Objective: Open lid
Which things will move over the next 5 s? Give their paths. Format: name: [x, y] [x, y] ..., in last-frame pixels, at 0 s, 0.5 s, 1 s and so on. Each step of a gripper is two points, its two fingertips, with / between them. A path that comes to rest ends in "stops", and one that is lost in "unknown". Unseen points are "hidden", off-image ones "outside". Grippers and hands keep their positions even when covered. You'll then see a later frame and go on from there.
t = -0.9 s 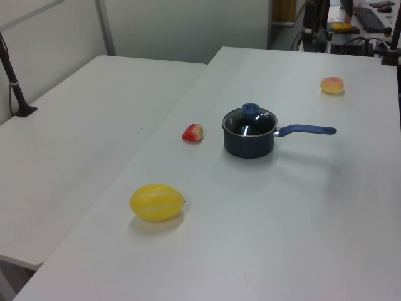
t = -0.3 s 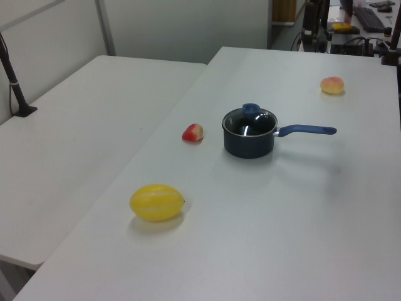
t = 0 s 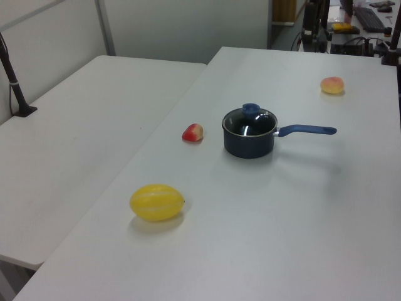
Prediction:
glass lid with blue knob: [250, 120] [250, 120] [250, 120] [250, 120] [250, 120] [250, 120] [250, 120] [249, 121] [247, 117] [257, 96] [281, 74]
gripper: [313, 34]/[307, 43] [313, 36]/[306, 45] [304, 45]/[297, 55] [282, 54]/[271, 63] [266, 76]/[253, 85] [256, 97]/[242, 108] [256, 103]/[242, 115] [253, 110]/[244, 119] [253, 108]/[243, 117] [257, 83]/[248, 91] [283, 60]/[276, 69]

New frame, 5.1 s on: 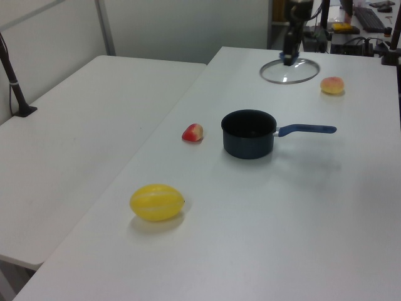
glass lid with blue knob: [289, 70] [326, 68] [337, 92] [330, 115] [323, 130] [319, 135] stops
gripper: [291, 57]/[286, 65] [325, 57]/[326, 64] [334, 80]/[336, 87] [328, 104]/[329, 113] [323, 118]/[321, 128] [321, 124]/[317, 133] [325, 121]/[319, 134] [327, 104]/[321, 117] [331, 57]/[323, 67] [324, 23]/[311, 29] [310, 29]/[296, 35]

